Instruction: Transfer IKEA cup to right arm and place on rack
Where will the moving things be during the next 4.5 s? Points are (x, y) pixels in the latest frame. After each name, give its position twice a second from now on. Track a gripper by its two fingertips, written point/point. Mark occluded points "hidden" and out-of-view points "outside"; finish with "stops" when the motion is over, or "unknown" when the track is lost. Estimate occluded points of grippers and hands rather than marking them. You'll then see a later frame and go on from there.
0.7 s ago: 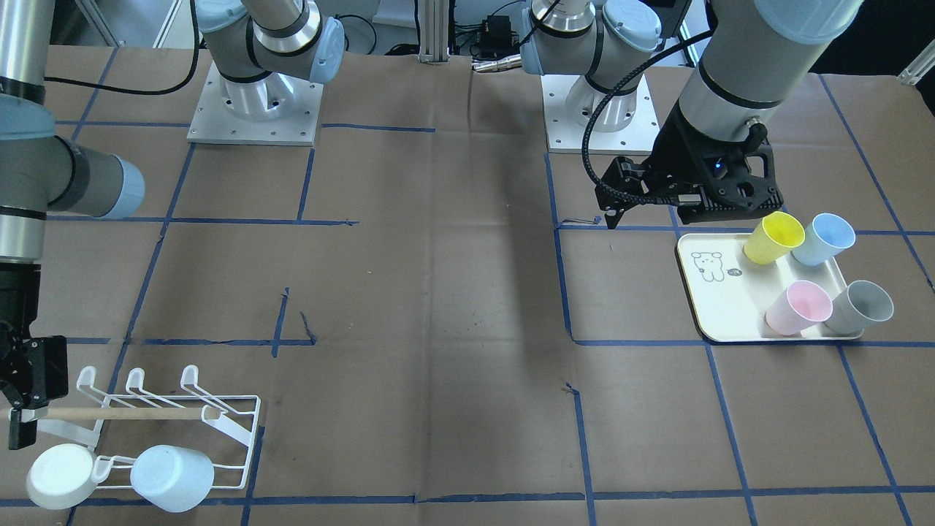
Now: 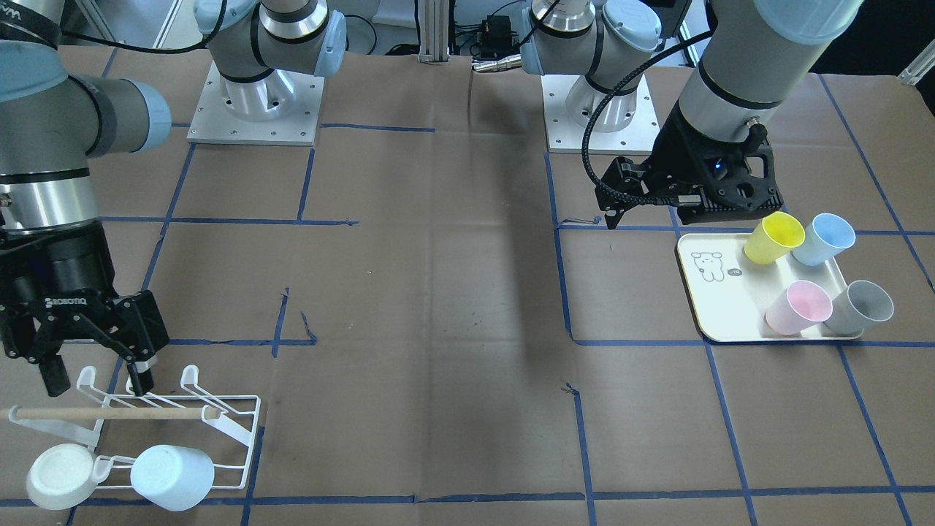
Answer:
robot's right gripper: (165, 373)/(88, 375) (235, 284)/(162, 287) (264, 186)/(194, 190) (259, 186)/(187, 189) (272, 190)/(197, 190) stops

